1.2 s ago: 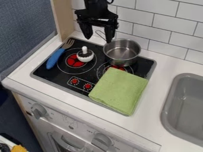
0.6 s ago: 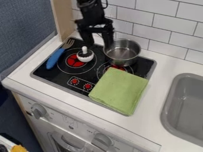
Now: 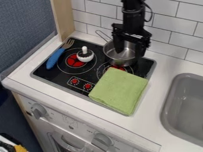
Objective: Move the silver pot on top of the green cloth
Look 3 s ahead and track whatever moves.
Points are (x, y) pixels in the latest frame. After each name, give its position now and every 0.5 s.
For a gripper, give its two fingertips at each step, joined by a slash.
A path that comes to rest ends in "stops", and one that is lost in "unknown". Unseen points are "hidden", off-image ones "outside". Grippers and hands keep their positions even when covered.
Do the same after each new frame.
silver pot: (121, 52) (121, 52) (121, 52) (124, 56) (126, 60) (128, 67) (127, 82)
black robot gripper: (119, 53)/(138, 59) (124, 59)/(143, 67) (128, 61)/(142, 68) (133, 65)/(144, 70) (139, 68)/(146, 72) (142, 76)/(147, 80) (140, 95)/(144, 98)

